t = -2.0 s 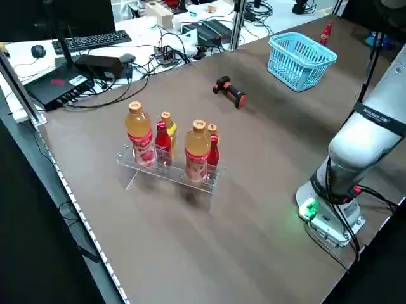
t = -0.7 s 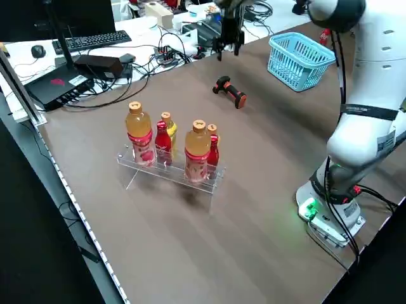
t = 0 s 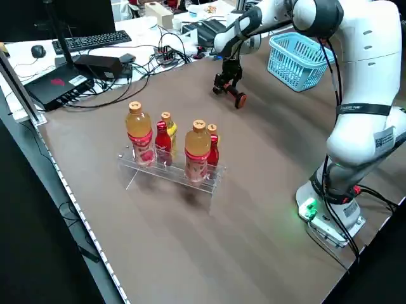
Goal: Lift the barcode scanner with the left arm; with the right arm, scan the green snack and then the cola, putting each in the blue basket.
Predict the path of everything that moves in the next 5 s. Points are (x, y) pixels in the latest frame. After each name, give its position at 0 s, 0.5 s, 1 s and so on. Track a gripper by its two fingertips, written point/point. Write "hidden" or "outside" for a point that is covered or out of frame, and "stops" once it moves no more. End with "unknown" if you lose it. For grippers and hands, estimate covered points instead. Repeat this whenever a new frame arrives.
black and orange barcode scanner: (230, 92) (229, 90) (227, 88) (228, 81) (234, 54) (254, 38) (277, 24) (291, 12) (296, 4) (301, 3) (304, 6)
green snack packet: hidden hidden hidden hidden hidden hidden hidden (336, 4) (333, 2) (328, 7) (320, 15)
left gripper: (224, 92)/(235, 88) (224, 91)/(234, 87) (224, 89)/(232, 85) (226, 82)/(233, 79) (231, 54)/(238, 51) (251, 39)/(258, 35) (273, 25)/(279, 20) (285, 17)/(291, 13) outside outside (301, 6)/(308, 3)
right gripper: outside outside outside outside (317, 42)/(323, 44) (323, 27)/(330, 29) (331, 11)/(337, 13) (336, 2)/(341, 4) outside outside (320, 11)/(324, 13)

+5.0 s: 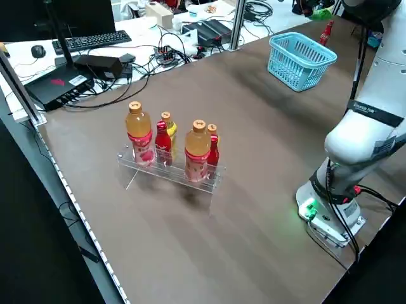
black and orange barcode scanner: (304, 6) (309, 6) (313, 5) (313, 7) (307, 12) (282, 26) (264, 36) (262, 38) (260, 40) stops
green snack packet: (320, 15) (319, 14) (319, 14) (319, 15) (318, 20) (309, 35) (301, 48) (299, 55) (297, 62) (296, 67) (296, 67)
left gripper: (301, 6)/(308, 3) (305, 6)/(312, 3) (308, 5)/(315, 2) (309, 8)/(315, 4) (302, 14)/(307, 9) (278, 28)/(284, 24) (260, 38)/(267, 35) (258, 40)/(265, 36) (256, 41)/(263, 37) stops
right gripper: (320, 11)/(324, 13) (319, 10)/(324, 12) (319, 10)/(323, 12) (319, 11)/(324, 13) (318, 16)/(322, 18) (309, 31)/(313, 33) (303, 40)/(308, 41) (309, 30)/(314, 31) (314, 20)/(321, 20) (319, 15)/(326, 15) (322, 19)/(329, 19)

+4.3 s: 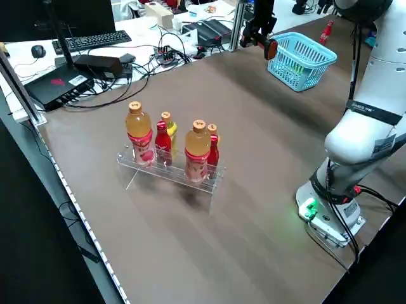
black and orange barcode scanner: (259, 41) (259, 41) (259, 42) (259, 43) (259, 43) (260, 43) (263, 41) (282, 27) (301, 14) (305, 11) (310, 8)
red-labelled cola bottle: (325, 37) (325, 37) (325, 37) (325, 37) (325, 37) (329, 34) (332, 31) (331, 25) (331, 20) (324, 18) (318, 17)
left gripper: (255, 42)/(262, 38) (255, 43)/(262, 39) (255, 44)/(262, 40) (256, 44)/(263, 41) (256, 44)/(263, 41) (256, 44)/(263, 40) (259, 42)/(266, 38) (277, 29)/(283, 25) (296, 16)/(300, 11) (300, 14)/(305, 9) (305, 11)/(310, 6)
right gripper: (318, 14)/(325, 13) (321, 18)/(328, 18) (325, 21)/(331, 22) (328, 25)/(333, 26) (327, 28)/(331, 29) (331, 23)/(335, 24) (336, 18)/(339, 19) (335, 11)/(339, 13) (335, 4)/(339, 6) (329, 4)/(333, 6) (323, 4)/(328, 6)

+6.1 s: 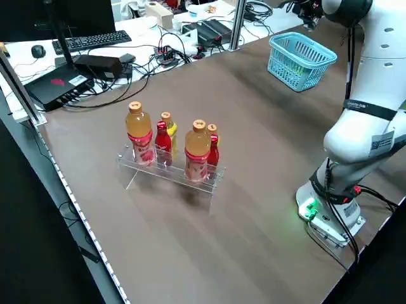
black and orange barcode scanner: (310, 11) (310, 12) (311, 14) (306, 20) (280, 43) (254, 65) (237, 82) (233, 91) (230, 99) stops
red-labelled cola bottle: (314, 15) (314, 16) (315, 17) (315, 21) (311, 36) (307, 51) (305, 61) (304, 63) stops
left gripper: (306, 13)/(311, 8) (306, 14)/(311, 10) (305, 16)/(311, 11) (300, 22)/(306, 17) (274, 44)/(281, 40) (249, 67)/(256, 63) (231, 82)/(240, 78) (225, 85)/(237, 83) (219, 88)/(235, 87) (224, 53)/(242, 51) (228, 22)/(248, 20)
right gripper: (318, 3)/(322, 4) (318, 3)/(322, 5) (318, 4)/(323, 6) (318, 8)/(322, 10) (314, 24)/(318, 26) (310, 40)/(314, 42) (307, 52)/(311, 53) (307, 56)/(311, 57) (306, 60)/(310, 61) (309, 51)/(312, 52) (311, 43)/(314, 44)

